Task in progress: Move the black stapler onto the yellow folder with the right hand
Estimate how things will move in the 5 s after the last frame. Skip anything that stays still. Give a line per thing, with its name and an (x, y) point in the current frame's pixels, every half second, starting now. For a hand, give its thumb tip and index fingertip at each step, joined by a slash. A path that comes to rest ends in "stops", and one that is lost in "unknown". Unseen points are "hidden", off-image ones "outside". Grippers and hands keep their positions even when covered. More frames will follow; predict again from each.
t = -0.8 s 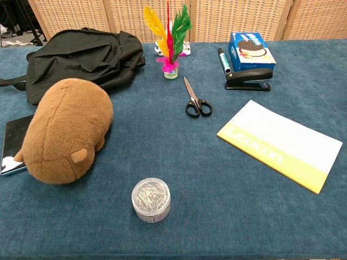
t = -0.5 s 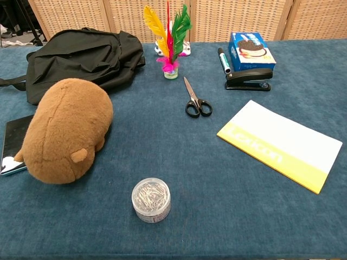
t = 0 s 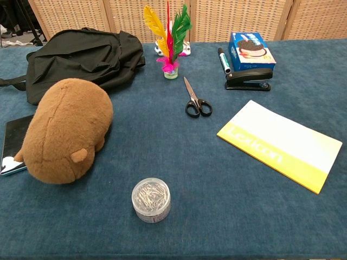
black stapler: (249, 80) (249, 80) (249, 80) (249, 80) (251, 79) (259, 50) (311, 66) (320, 117) (301, 132) (292, 137) (288, 140)
right robot hand: outside (262, 70)/(240, 32) (246, 83)/(236, 56) (250, 88)/(242, 70) (258, 83)/(256, 73) (264, 56)/(263, 41) (321, 75)/(324, 55) (333, 123)/(330, 106) (311, 138)/(305, 121) (307, 144)/(283, 107) (308, 148)/(272, 95)

